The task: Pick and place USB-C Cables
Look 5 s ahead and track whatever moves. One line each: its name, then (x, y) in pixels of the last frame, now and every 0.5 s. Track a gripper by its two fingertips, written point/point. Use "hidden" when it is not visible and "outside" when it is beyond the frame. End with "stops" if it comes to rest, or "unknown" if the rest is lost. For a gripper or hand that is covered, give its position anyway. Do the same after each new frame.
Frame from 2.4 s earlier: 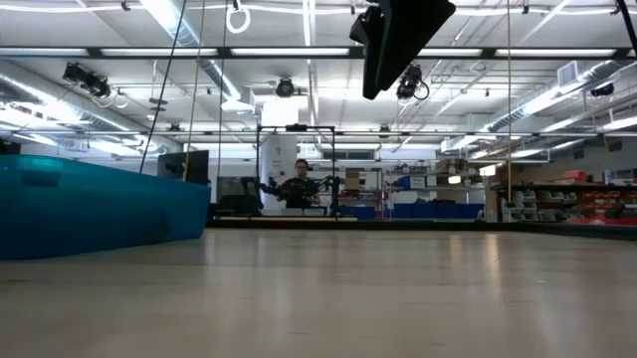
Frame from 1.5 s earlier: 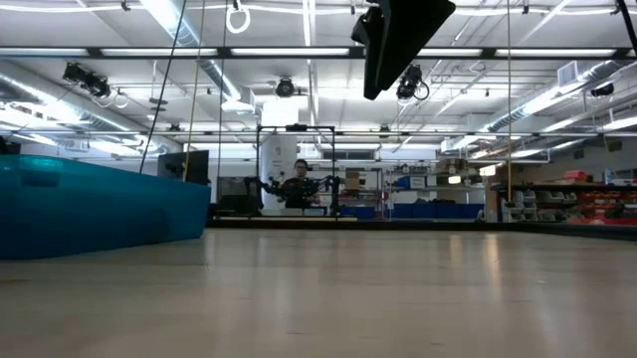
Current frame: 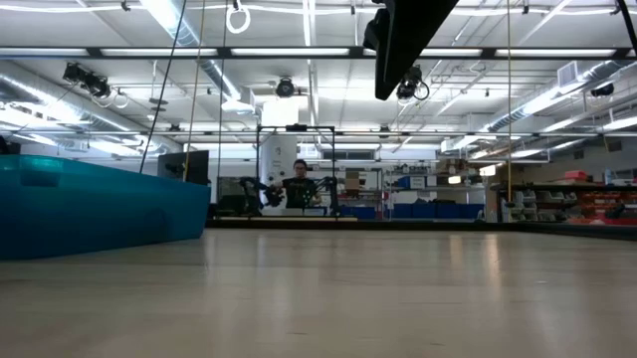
coiled black USB-C cable: hidden hidden hidden hidden (94, 64) (110, 60) (119, 82) (102, 146) (103, 159) hidden hidden
robot's left gripper: outside outside outside outside (40, 75)/(40, 76) (102, 90)/(102, 91) (99, 108)/(100, 107) (91, 161)/(94, 161) (80, 180)/(84, 180) (83, 181)/(97, 179) (107, 161)/(115, 157)
robot's right gripper: (391, 86)/(381, 99) (398, 79)/(387, 93) (394, 76)/(386, 90) (384, 79)/(377, 90) (386, 77)/(378, 89) (390, 75)/(380, 86) (389, 67)/(377, 80) (375, 59)/(364, 74) (370, 49)/(358, 65) (351, 38)/(340, 55) (344, 41)/(333, 55)

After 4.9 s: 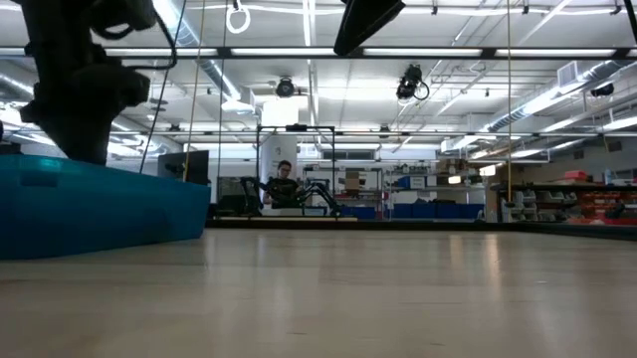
robot's left gripper: (89, 172)/(101, 170) (163, 85)/(164, 79) (138, 0)/outside (159, 15)/(159, 10) (161, 56)/(163, 48) (91, 142)/(96, 142) (55, 152)/(56, 152) (20, 158)/(23, 158) (5, 171)/(19, 181) (2, 174)/(12, 180) (44, 182)/(55, 184)
robot's right gripper: (350, 39)/(340, 56) (315, 31)/(299, 36) (259, 53)/(252, 55) (256, 66)/(247, 65) (211, 116)/(203, 109) (256, 87)/(250, 86) (292, 100)/(283, 102) (290, 93)/(280, 96) (290, 84)/(279, 89) (307, 88)/(294, 95) (319, 91)/(305, 99)

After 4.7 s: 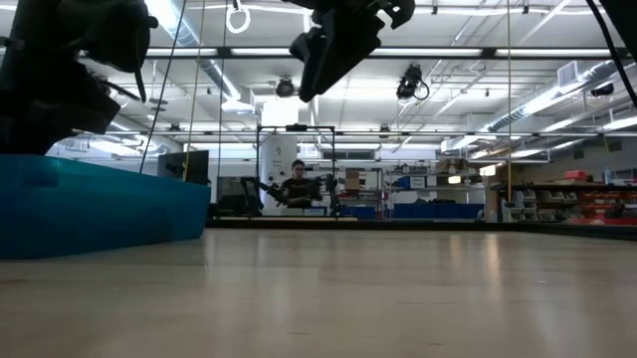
blue plastic bin: (96, 207) (96, 207) (96, 207) (102, 207) (116, 207) (145, 208) (164, 208) stops
robot's left gripper: (5, 174)/(15, 179) (90, 189)/(100, 187) (117, 192)/(127, 188) (136, 220)/(143, 217) (192, 218)/(198, 216) (258, 220)/(264, 218) (249, 199)/(254, 198) (177, 133)/(178, 134) (151, 84)/(150, 85) (118, 53)/(113, 50) (107, 26)/(96, 20)
robot's right gripper: (316, 90)/(303, 98) (323, 93)/(309, 101) (340, 99)/(326, 108) (346, 100)/(332, 110) (396, 107)/(379, 119) (448, 96)/(428, 110) (439, 39)/(419, 58) (397, 106)/(365, 110) (322, 113)/(296, 104) (303, 136)/(277, 125) (292, 159)/(268, 147)

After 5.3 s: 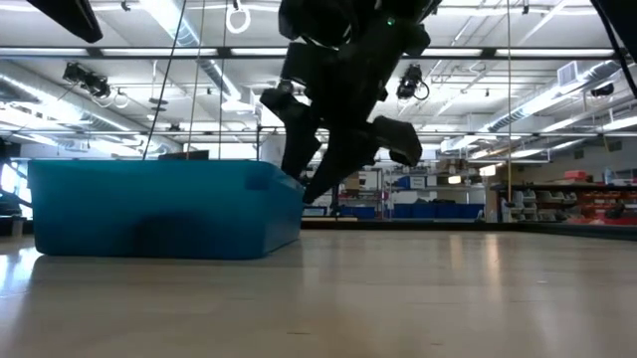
blue plastic bin: (164, 208) (245, 210) (284, 209) (312, 206) (339, 203) (327, 209) (319, 212) stops
robot's left gripper: (100, 40)/(91, 35) (112, 34)/(102, 31) (113, 31)/(103, 28) (115, 25)/(105, 20) (117, 20)/(107, 14) (119, 13)/(109, 6) (117, 9)/(107, 1) (116, 8)/(106, 0) (109, 8)/outside outside outside
robot's right gripper: (304, 200)/(281, 188) (367, 224)/(345, 217) (370, 223)/(363, 221) (339, 214)/(339, 214) (318, 207)/(318, 207) (304, 213)/(304, 213) (295, 223)/(295, 223) (295, 221)/(295, 222) (286, 170)/(287, 177) (281, 29)/(280, 47) outside

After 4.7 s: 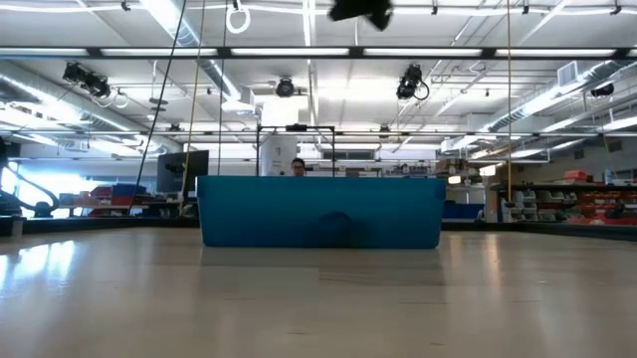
robot's left gripper: outside (378, 36)/(379, 30) (306, 3)/(306, 1) (202, 9)/(202, 9) (186, 19)/(186, 19) (188, 42)/(188, 42) (193, 57)/(193, 57) (188, 44)/(188, 44) (189, 45)/(189, 45) (195, 98)/(195, 98) (191, 124)/(191, 124)
robot's right gripper: outside/(324, 16) outside/(413, 13) (470, 21)/(468, 24) (516, 57)/(516, 57) outside (509, 36)/(509, 36) (498, 69)/(498, 69) (498, 47)/(498, 47) (487, 43)/(487, 43) (484, 93)/(484, 93) (486, 123)/(485, 123)

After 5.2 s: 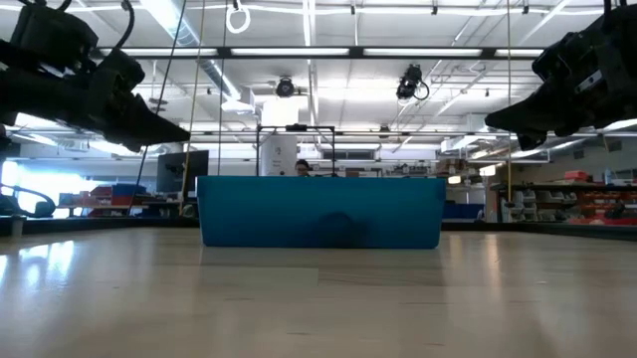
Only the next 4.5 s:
robot's left gripper: (188, 137)/(188, 137) (193, 112)/(193, 112) (188, 135)/(188, 135) (186, 141)/(186, 141) stops
robot's right gripper: (486, 121)/(485, 122) (482, 104)/(482, 104) stops

